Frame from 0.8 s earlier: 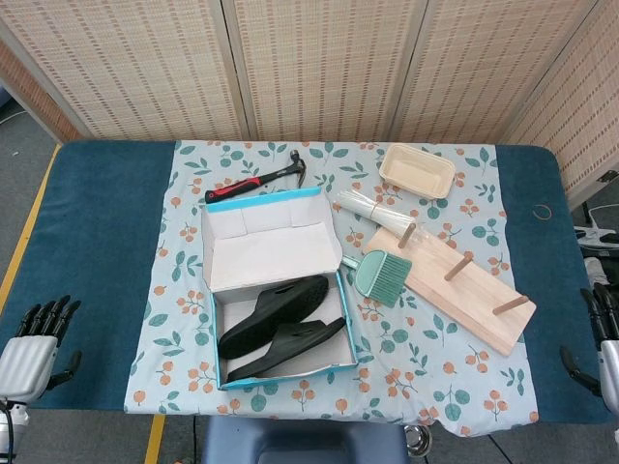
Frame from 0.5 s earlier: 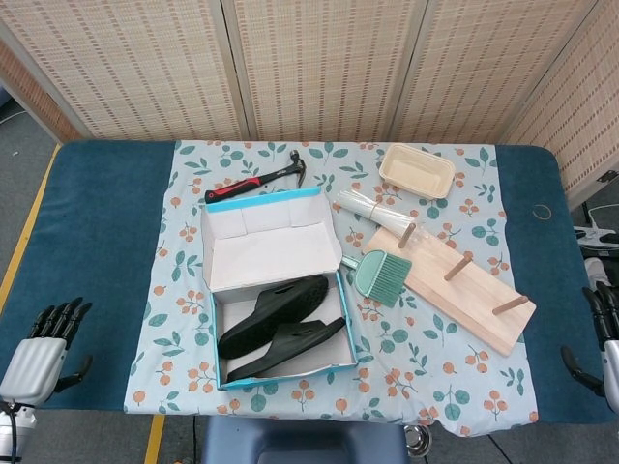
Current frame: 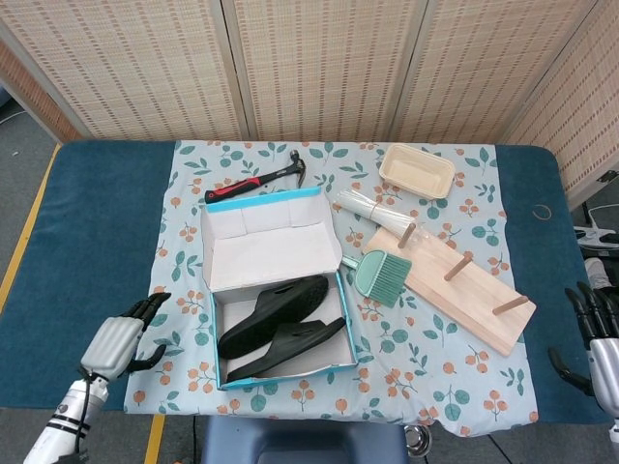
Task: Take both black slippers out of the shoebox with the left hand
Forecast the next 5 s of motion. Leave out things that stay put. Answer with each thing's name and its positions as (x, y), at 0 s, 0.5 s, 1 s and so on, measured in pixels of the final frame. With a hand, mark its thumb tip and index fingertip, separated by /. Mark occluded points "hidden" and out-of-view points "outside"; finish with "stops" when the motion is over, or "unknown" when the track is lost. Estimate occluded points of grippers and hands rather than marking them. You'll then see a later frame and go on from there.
black slipper: (274, 314) (274, 314) (274, 314) (273, 314) (273, 314) (272, 305) (237, 274) (139, 241) (88, 247) (102, 267) (117, 275)
left robot hand: (164, 346)/(170, 295) (216, 342)/(225, 291) (235, 338)/(251, 289) (241, 338)/(257, 292) (244, 336)/(258, 295) (242, 327)/(252, 293) (208, 307)/(213, 274) (120, 282)/(117, 251) (78, 283)/(72, 258) (96, 295)/(89, 259) (128, 298)/(109, 252)
right robot hand: (551, 350)/(568, 289) (552, 354)/(568, 293) (548, 356)/(562, 296) (556, 355)/(572, 294) (558, 355)/(574, 294) (555, 356)/(571, 295) (552, 358)/(566, 296) (545, 361)/(556, 299) (538, 360)/(546, 299) (533, 358)/(539, 299) (533, 359)/(540, 299)

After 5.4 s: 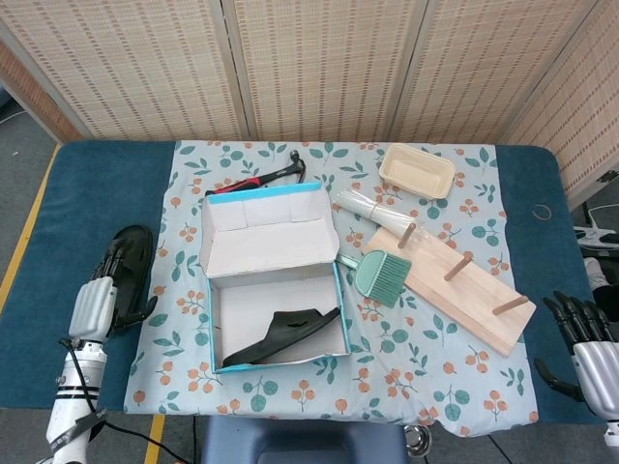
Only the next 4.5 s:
black slipper: (284, 335) (284, 335) (284, 335) (283, 340) (284, 337) (283, 323) (255, 303) (158, 272) (103, 252) (101, 245)
blue and white shoebox: (274, 276) (274, 276) (274, 276) (273, 281) (276, 288) (277, 296) (274, 308) stops
left robot hand: (156, 298)/(124, 251) (246, 356)/(245, 294) (274, 359)/(275, 299) (275, 361)/(280, 310) (270, 359)/(282, 315) (267, 344)/(280, 305) (235, 327)/(248, 288) (151, 292)/(155, 256) (108, 269)/(104, 231) (122, 265)/(115, 218)
right robot hand: (537, 361)/(545, 299) (549, 367)/(563, 305) (560, 377)/(573, 313) (569, 383)/(582, 319) (566, 381)/(578, 318) (561, 382)/(572, 319) (558, 382)/(567, 319) (549, 383)/(556, 320) (534, 380)/(536, 319) (524, 378)/(525, 318)

